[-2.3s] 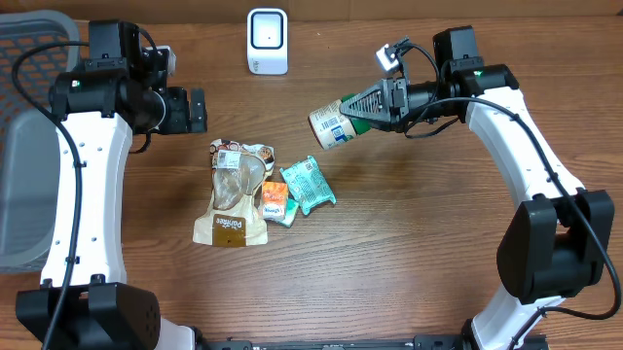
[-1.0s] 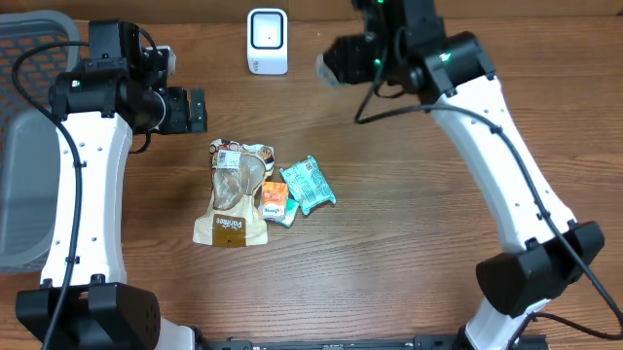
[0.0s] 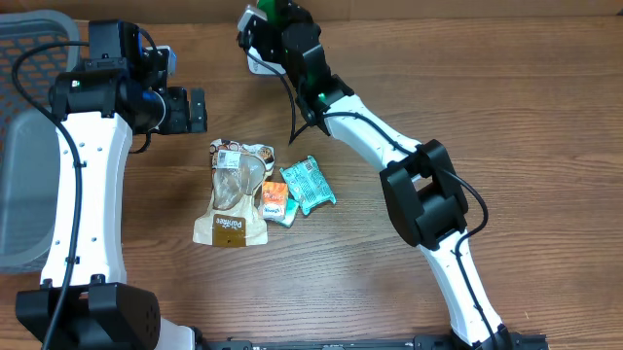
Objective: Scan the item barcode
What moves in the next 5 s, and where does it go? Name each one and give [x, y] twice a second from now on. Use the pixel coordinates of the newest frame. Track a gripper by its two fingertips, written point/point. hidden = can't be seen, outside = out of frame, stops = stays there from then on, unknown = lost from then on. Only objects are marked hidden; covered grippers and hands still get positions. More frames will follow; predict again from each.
white jar with green lid: [272, 6] [270, 8] [274, 9] [289, 19] [306, 31] [365, 77] [435, 132] [468, 155] [475, 151] stops
robot's right gripper: [265, 21]/outside [264, 26]/[275, 4] [269, 29]/[279, 7] [266, 30]/[281, 9] [288, 39]/[314, 20] [375, 120]/[400, 114] [447, 137]/[471, 143] [458, 140]/[484, 145] [467, 135]/[494, 140] [467, 138]/[494, 142] [458, 135]/[504, 143]

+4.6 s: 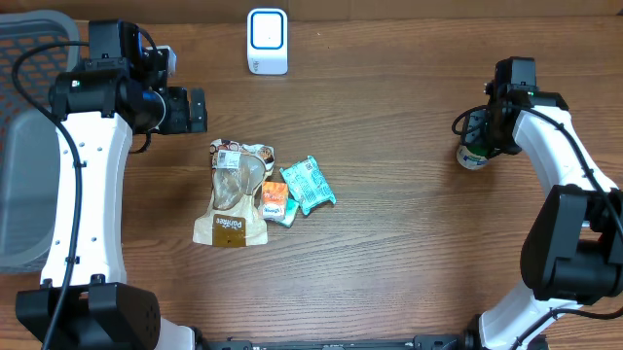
teal wipes packet: [308, 185] [308, 185] [308, 185] [308, 185] [308, 185] [308, 185] [307, 184] [304, 185] [329, 133] [334, 139] [342, 131]
robot's right gripper: [467, 138]/[494, 142] [458, 138]/[504, 145] [416, 93]/[453, 104] [347, 138]/[373, 144] [330, 178]/[348, 187] [319, 190]/[337, 200] [315, 190]/[332, 200] [322, 193]/[323, 193] [351, 141]/[351, 141] [359, 146]/[359, 146] [365, 153]/[365, 153]

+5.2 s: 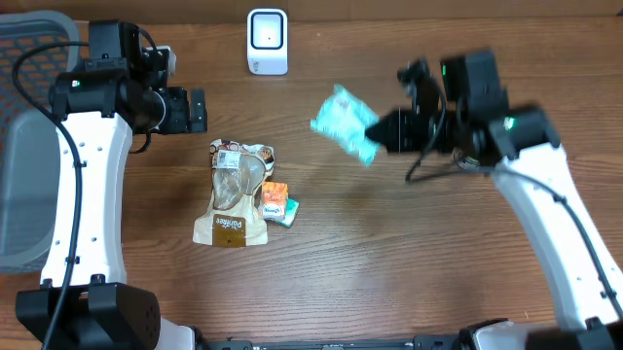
teal wipes packet: [347, 124] [316, 0] hidden [292, 0] [290, 1] [287, 2] [294, 1] [316, 0] [384, 72] [438, 132] [438, 138]
robot's right gripper: [373, 124]/[373, 124] [346, 4]/[346, 3] outside outside outside outside [291, 2]/[291, 2] [366, 19]/[366, 19] [447, 105]/[447, 105] [449, 135]/[456, 138] [434, 133]/[463, 141]

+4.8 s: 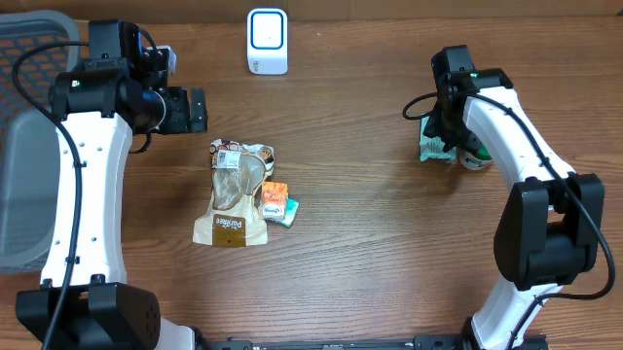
small orange tissue pack: [274, 200] [274, 200] [274, 200] [274, 200] [273, 201] [289, 188] [323, 173] [336, 180] [338, 179] [339, 176] [339, 169]
robot's right gripper: [441, 136]/[468, 145] [383, 129]/[404, 135] [305, 179]/[322, 181] [274, 208]/[291, 210] [279, 211]/[285, 212] [300, 205]/[300, 205] [338, 172]/[338, 172] [342, 183]/[358, 175] [334, 193]/[336, 192] [349, 198]/[351, 198] [351, 205]/[351, 205]

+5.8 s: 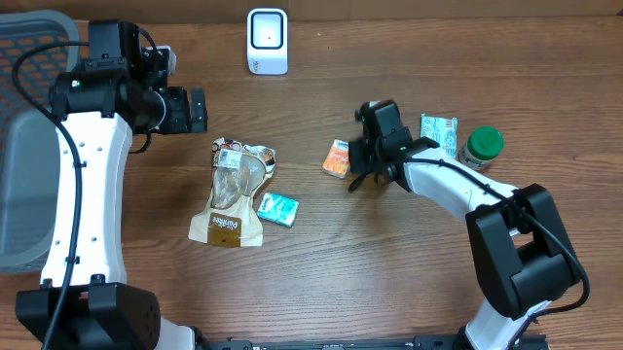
small orange tissue pack: [338, 158] [338, 158] [338, 158] [337, 159] [330, 161] [310, 145] [319, 116] [324, 107] [327, 119] [329, 97] [313, 17]
robot's right gripper: [359, 147]/[359, 147] [346, 139]/[361, 141] [346, 159]/[357, 166] [341, 162]/[350, 168] [342, 169]/[342, 170] [314, 155]/[314, 155] [327, 127]/[327, 127] [333, 120]/[333, 120] [333, 126]/[333, 126] [349, 136]/[349, 136] [321, 30]/[322, 30]

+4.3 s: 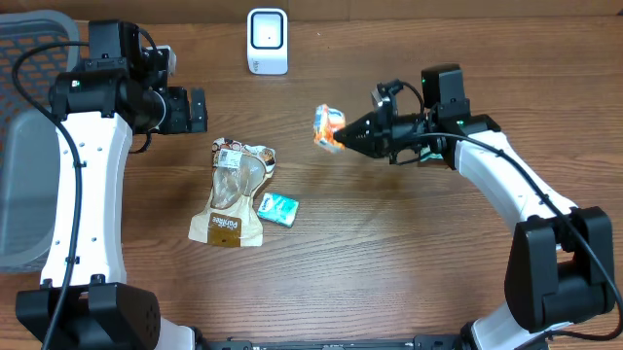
small orange tissue pack: [330, 128] [328, 50] [299, 19] [276, 24] [272, 25] [287, 13] [348, 42] [433, 114] [449, 136] stops
robot's right gripper: [337, 140]/[337, 140] [349, 68]/[349, 68] [285, 12]/[285, 11] [283, 32]/[283, 32] [281, 29]/[281, 29] [290, 34]/[290, 34] [387, 58]/[387, 58] [443, 122]/[443, 122] [446, 137]/[457, 139] [418, 121]/[435, 125] [345, 147]/[363, 147]

